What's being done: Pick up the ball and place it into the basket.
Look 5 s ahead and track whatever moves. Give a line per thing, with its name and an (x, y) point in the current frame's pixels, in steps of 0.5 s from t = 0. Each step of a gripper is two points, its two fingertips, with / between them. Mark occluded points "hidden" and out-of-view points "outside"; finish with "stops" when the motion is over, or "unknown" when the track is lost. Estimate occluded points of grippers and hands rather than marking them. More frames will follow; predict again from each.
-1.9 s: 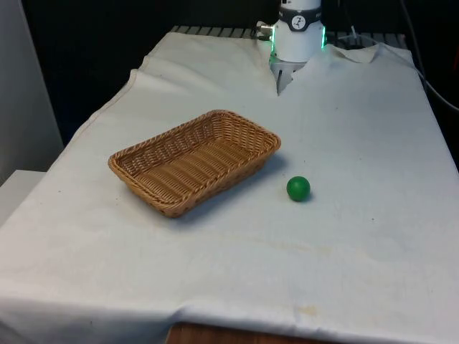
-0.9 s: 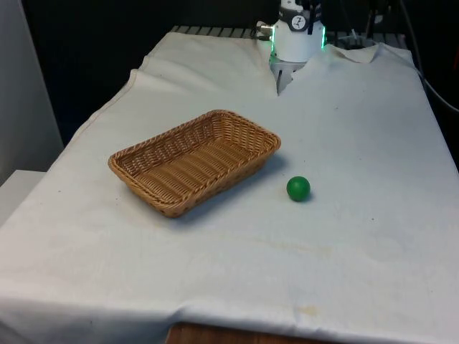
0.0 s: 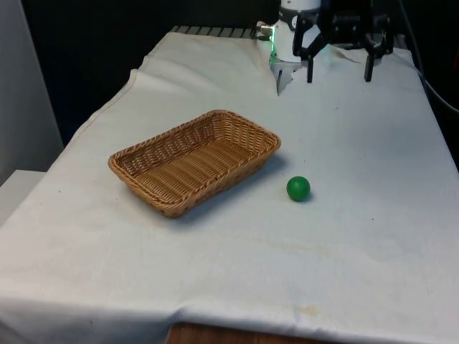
green ball: (298, 188) (298, 188) (298, 188) (298, 188) (298, 188) (298, 188) (300, 188) (303, 186) (306, 185) (306, 158) (307, 132)
black two-finger gripper: (310, 81)/(368, 80) (300, 110)/(357, 111) (291, 140)/(347, 141) (283, 166)/(338, 168) (281, 176)/(335, 177) (281, 184)/(334, 186) (284, 188)/(331, 189) (288, 189)/(326, 190) (292, 189)/(321, 190) (292, 163)/(321, 164) (292, 138)/(323, 137)

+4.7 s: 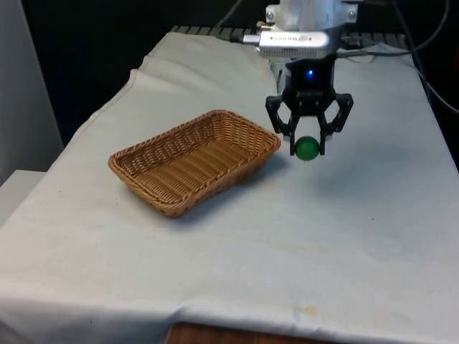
green ball: (307, 148) (308, 121) (302, 119) (277, 116) (256, 115) (240, 119) (226, 122) (222, 132) (223, 141) (222, 146) (221, 153)
black two-finger gripper: (292, 154)/(322, 154) (293, 128)/(323, 126) (287, 125)/(318, 124) (262, 122)/(292, 121) (241, 120)/(270, 120) (225, 124)/(253, 124) (212, 127)/(239, 128) (209, 136)/(235, 137) (209, 142)/(237, 143) (208, 143)/(239, 144) (203, 142)/(243, 143)

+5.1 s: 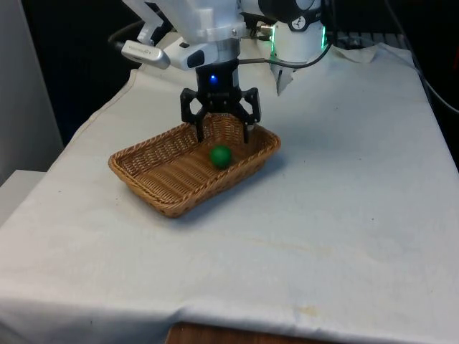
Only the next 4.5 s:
green ball: (220, 156) (226, 166) stops
black two-finger gripper: (200, 140)/(246, 142) (205, 132)/(252, 132) (218, 111)/(267, 109) (232, 96)/(282, 94) (253, 89)/(303, 84) (278, 87)/(328, 80) (288, 76)/(339, 70) (298, 64)/(350, 60) (303, 52)/(357, 50) (304, 41)/(359, 39)

